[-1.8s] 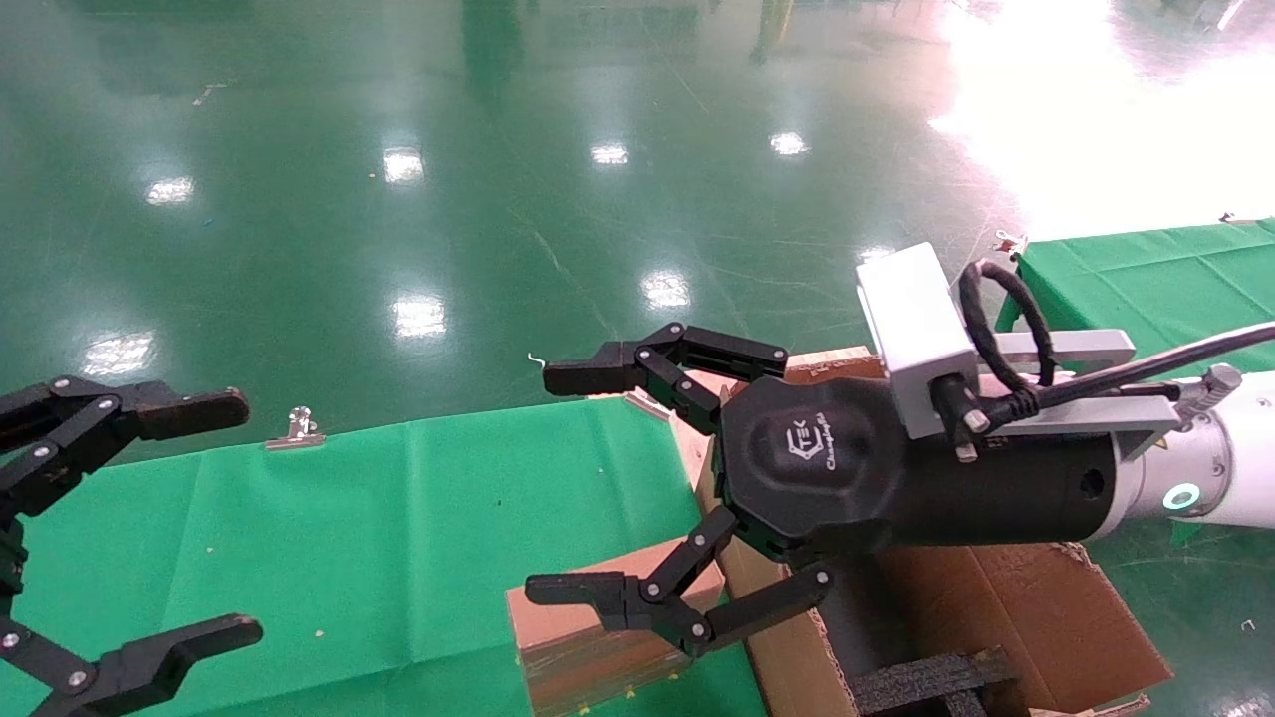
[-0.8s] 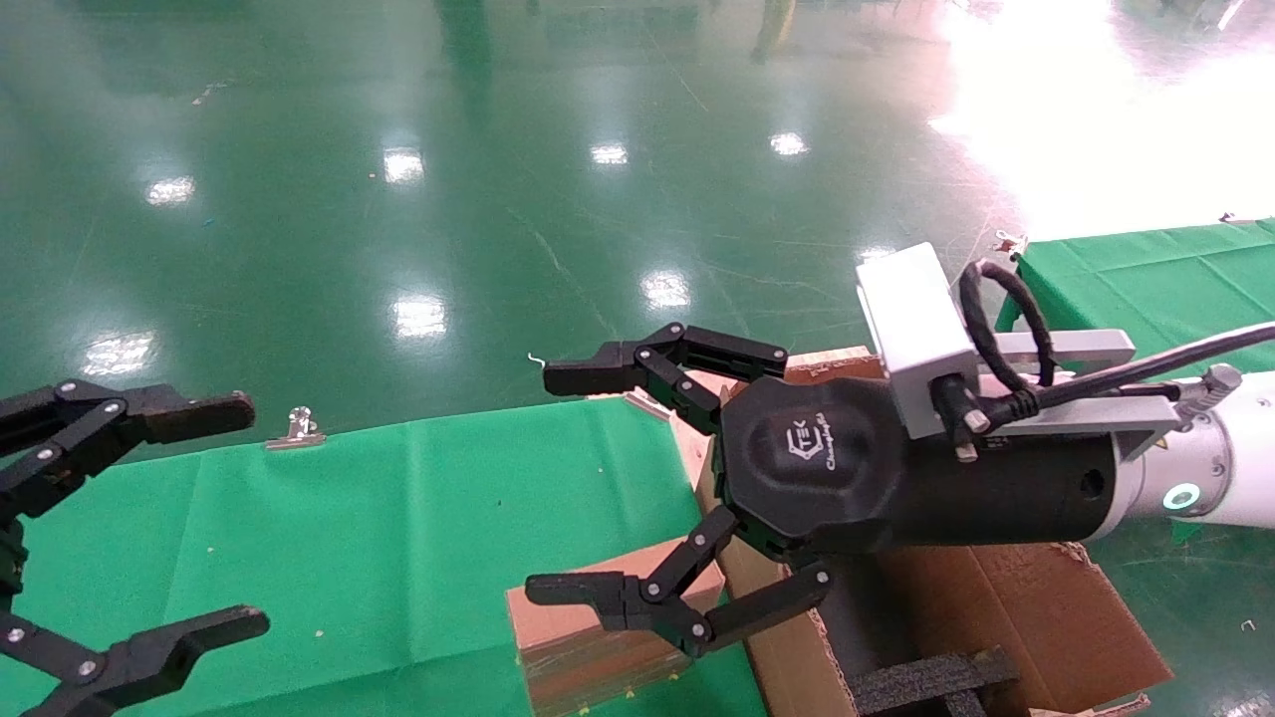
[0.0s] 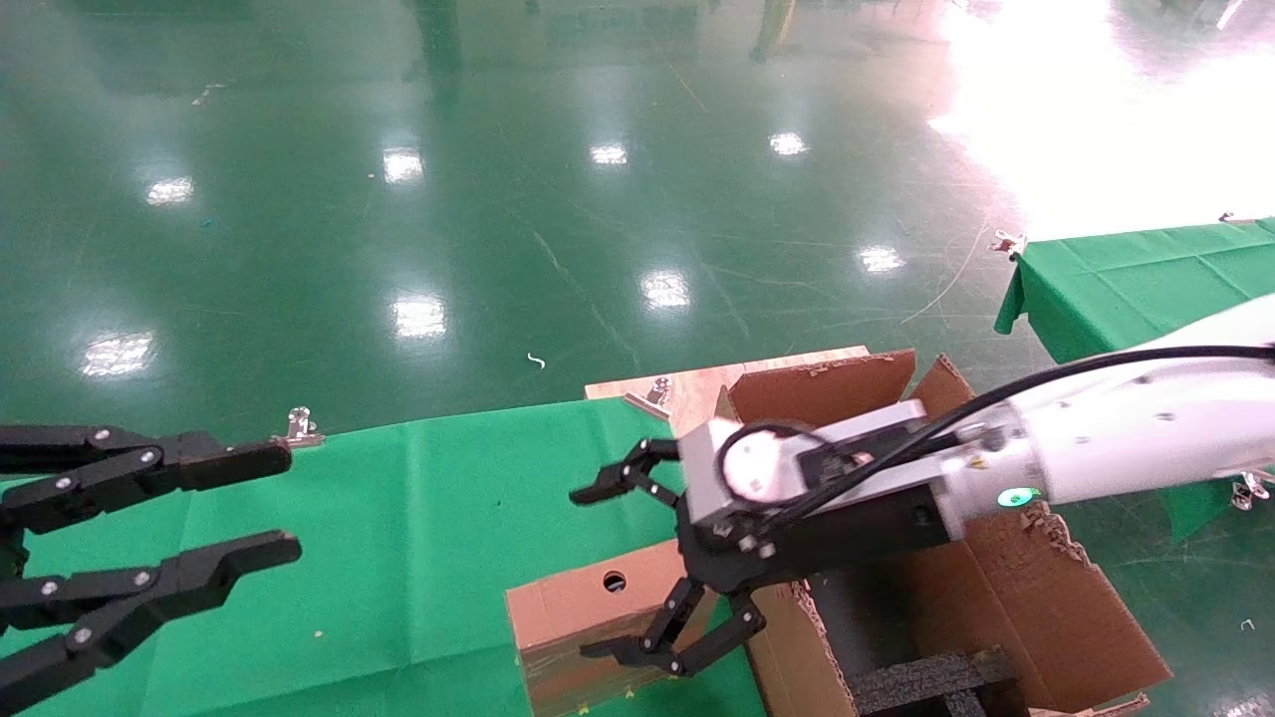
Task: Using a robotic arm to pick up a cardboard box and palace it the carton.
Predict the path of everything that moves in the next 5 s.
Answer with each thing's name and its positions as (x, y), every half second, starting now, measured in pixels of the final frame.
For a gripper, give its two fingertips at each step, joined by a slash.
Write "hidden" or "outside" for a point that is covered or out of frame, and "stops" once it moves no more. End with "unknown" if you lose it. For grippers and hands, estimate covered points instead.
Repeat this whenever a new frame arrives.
small brown cardboard box: (618, 627) (618, 627) (618, 627) (618, 627) (619, 634) (618, 558) (615, 462) (664, 401) (789, 393) (906, 405) (988, 440)
robot's left gripper: (139, 582)/(132, 483) (147, 542)/(146, 514) (148, 533)/(147, 523) (147, 546)/(144, 510) (135, 590)/(128, 477) (108, 637)/(100, 451) (96, 653)/(89, 444) stops
robot's right gripper: (588, 638)/(576, 519) (624, 646)/(597, 545) (651, 652)/(612, 560) (652, 651)/(613, 565) (641, 642)/(612, 579) (628, 629)/(614, 595) (616, 520)/(605, 490) (626, 358)/(616, 325) (752, 349)/(744, 318) (939, 383)/(934, 354) (1007, 429)/(1003, 402)

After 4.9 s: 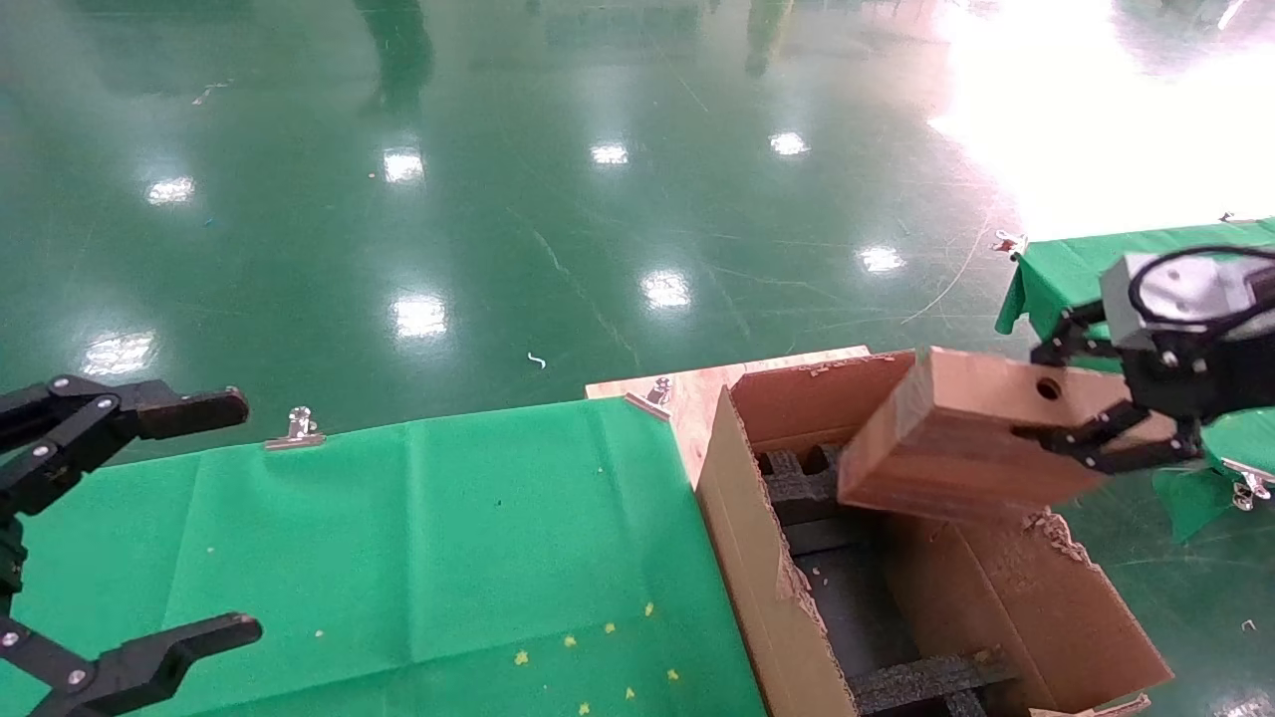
small brown cardboard box: (990, 438) (981, 448) (986, 466) (1009, 492) (1025, 503) (1026, 503) (1011, 507) (998, 518) (988, 528) (977, 537) (963, 552)
robot's right gripper: (1004, 420)/(1000, 393) (1005, 441)/(1001, 414) (1010, 438)/(1012, 415) (1014, 463)/(1027, 448) (1020, 470)/(1039, 462) (1023, 466)/(1042, 460) (1007, 467)/(1026, 460) (999, 481)/(1016, 474) (991, 491)/(1007, 484) (975, 500)/(991, 493) (963, 523)/(978, 517)

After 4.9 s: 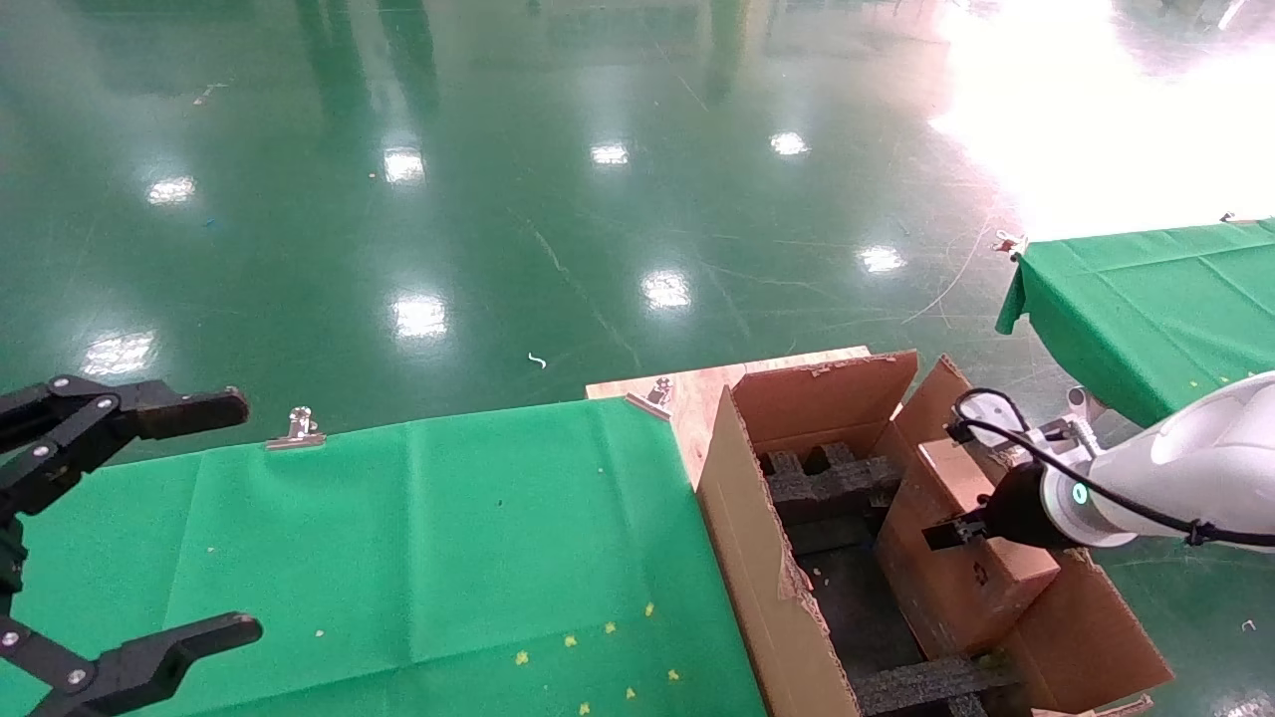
small brown cardboard box: (964, 550) (959, 559) (953, 568) (946, 567) (938, 564) (908, 584) stops
robot's right gripper: (964, 519)/(979, 512) (959, 541)/(974, 534) (952, 557)/(966, 551) (949, 557)/(966, 550) (944, 557)/(979, 541) (901, 477)/(958, 455) (812, 335)/(878, 310) (744, 283)/(810, 262) (696, 325)/(758, 295) (609, 401)/(661, 350) (539, 473)/(579, 390)

